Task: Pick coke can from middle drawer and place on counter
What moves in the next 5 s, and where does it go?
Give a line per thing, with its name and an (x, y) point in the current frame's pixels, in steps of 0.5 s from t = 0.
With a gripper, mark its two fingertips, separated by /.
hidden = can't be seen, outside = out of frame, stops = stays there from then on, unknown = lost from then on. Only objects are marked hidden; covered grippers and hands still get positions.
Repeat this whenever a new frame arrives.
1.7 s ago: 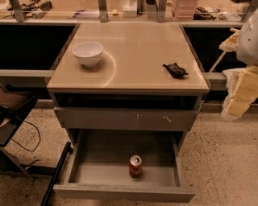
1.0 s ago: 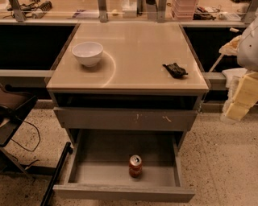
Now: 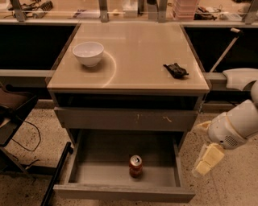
robot gripper: (196, 174)/(194, 128) (192, 175)/(192, 131) (189, 177)/(191, 133) (164, 177)/(175, 138) (155, 175)/(170, 138) (150, 174)/(168, 137) (143, 170)/(165, 134) (136, 167)/(161, 133) (130, 169)/(156, 136) (121, 175)/(148, 145) (112, 180)/(140, 154)

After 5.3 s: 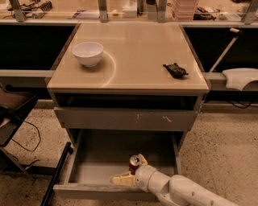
red coke can: (135, 166) (135, 166) (135, 166) (135, 166) (135, 166) (135, 165) (132, 165) (127, 162) (124, 162) (122, 161) (126, 156)
robot gripper: (112, 180)/(140, 154) (113, 176)/(142, 152) (114, 171)/(143, 150) (115, 172)/(144, 149) (116, 184)/(141, 153) (116, 184)/(141, 153) (112, 180)/(137, 149) (107, 175)/(134, 145) (107, 168)/(129, 146) (111, 160)/(125, 147) (116, 154)/(127, 143)

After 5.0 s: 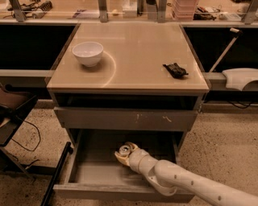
red coke can: (126, 156) (136, 143) (136, 143) (141, 161) (152, 168) (162, 145) (162, 138) (169, 137) (189, 137) (205, 125) (213, 93)
robot gripper: (116, 154)/(127, 143) (126, 140)/(142, 132) (126, 140)/(142, 132) (132, 158)/(142, 147) (142, 165)/(151, 153) (152, 141)/(163, 131) (152, 134)/(163, 124) (158, 133)/(170, 123) (177, 130)/(191, 121) (192, 117)/(208, 108) (200, 84)/(218, 75)

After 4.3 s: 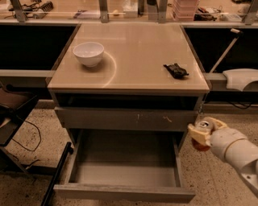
red coke can: (202, 136) (211, 104) (219, 72) (213, 47) (180, 37) (154, 42) (134, 57) (131, 62) stops
robot gripper: (189, 128)/(205, 119) (198, 95)/(215, 86) (206, 62)/(225, 53) (201, 36)/(220, 28) (169, 27)/(185, 19) (143, 33)/(160, 25) (124, 48)/(140, 41) (120, 53)/(135, 45) (118, 55)/(134, 47) (117, 56)/(136, 46) (114, 59)/(143, 45)

